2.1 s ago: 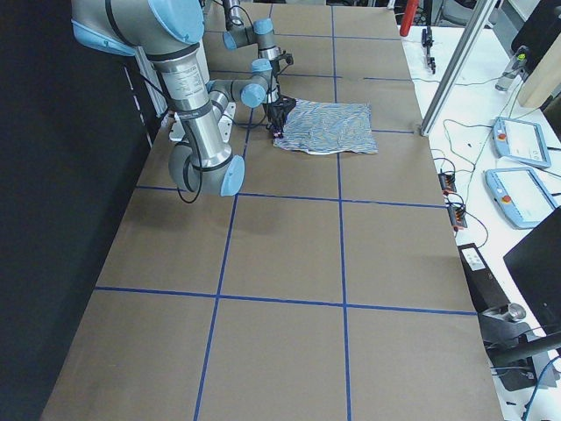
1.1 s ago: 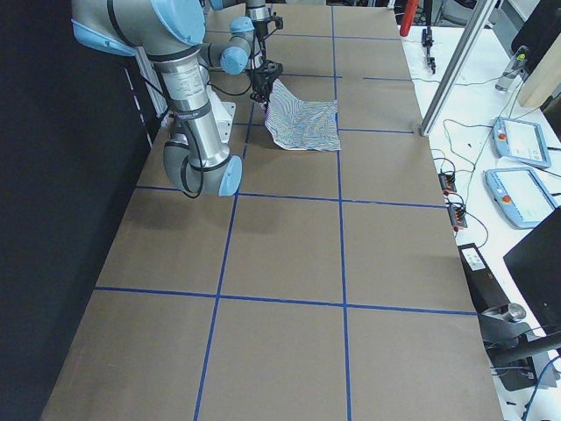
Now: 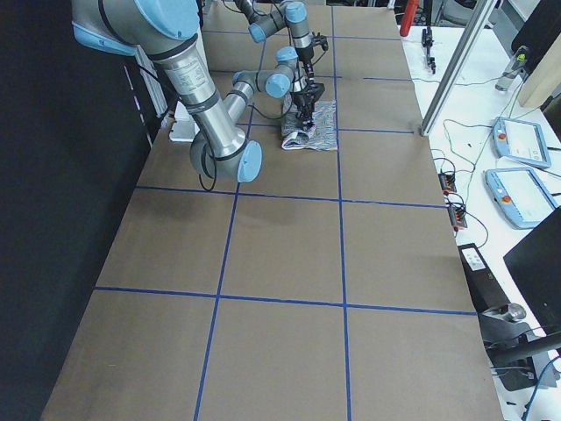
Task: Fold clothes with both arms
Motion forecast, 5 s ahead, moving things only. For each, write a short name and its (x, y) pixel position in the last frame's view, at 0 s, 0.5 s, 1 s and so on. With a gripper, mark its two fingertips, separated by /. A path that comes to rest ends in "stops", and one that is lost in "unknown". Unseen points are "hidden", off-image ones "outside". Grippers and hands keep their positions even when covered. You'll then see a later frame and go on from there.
robot's left gripper: (310, 84)/(310, 85) (320, 90)/(320, 90) (323, 94)/(323, 94) (329, 81)/(330, 86) (333, 71)/(332, 80) stops
robot's right gripper: (309, 124)/(308, 125) (323, 127)/(322, 128) (325, 129)/(324, 130) (328, 116)/(324, 125) (316, 116)/(317, 127) (312, 121)/(314, 131) (310, 122)/(312, 132) (311, 122)/(313, 132) (321, 124)/(324, 133) (346, 130)/(349, 138) (361, 131)/(364, 140)

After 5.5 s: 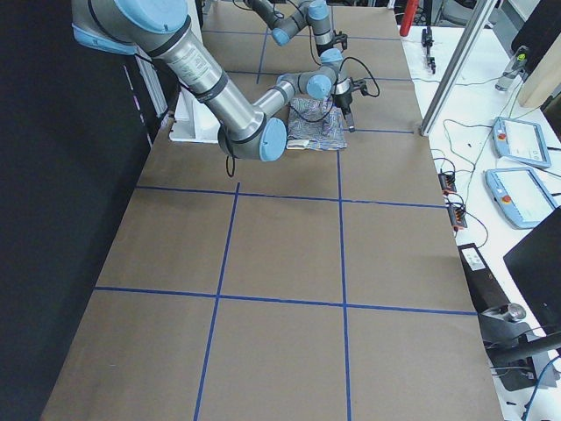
robot's left gripper: (331, 73)/(331, 83) (321, 88)/(322, 99) (321, 95)/(322, 106) (327, 94)/(328, 105) (344, 87)/(345, 98) (348, 82)/(349, 92) (349, 79)/(349, 90) (349, 79)/(349, 89) (348, 79)/(349, 90) (348, 80)/(348, 90) (347, 69)/(346, 79)
robot's right gripper: (350, 122)/(353, 133) (345, 119)/(349, 130) (345, 120)/(348, 131) (344, 122)/(348, 133) (343, 123)/(347, 134) (341, 123)/(344, 135) (329, 124)/(330, 137) (330, 130)/(331, 133) (342, 135)/(342, 135) (345, 131)/(345, 138) (354, 127)/(358, 141)

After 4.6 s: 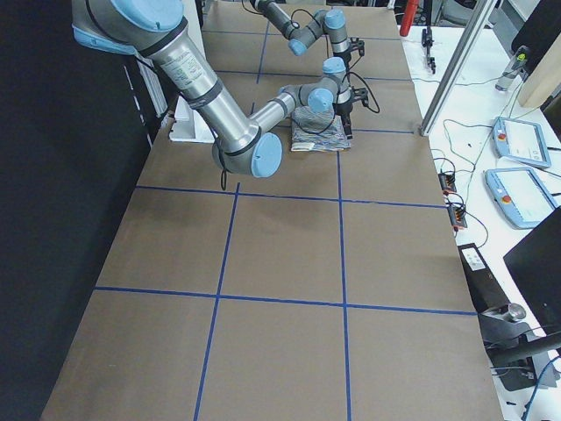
robot's left gripper: (348, 79)/(348, 90) (347, 60)/(344, 70) (348, 22)/(343, 33) outside/(332, 2) outside outside outside outside outside/(314, 1) stops
robot's right gripper: (347, 129)/(348, 138) (355, 131)/(361, 146) (360, 184)/(372, 202) (327, 256)/(335, 283) (299, 280)/(300, 310) (295, 284)/(293, 316) (289, 288)/(286, 319) (289, 286)/(285, 318) (288, 286)/(284, 318) (287, 286)/(283, 318) (290, 282)/(288, 313)

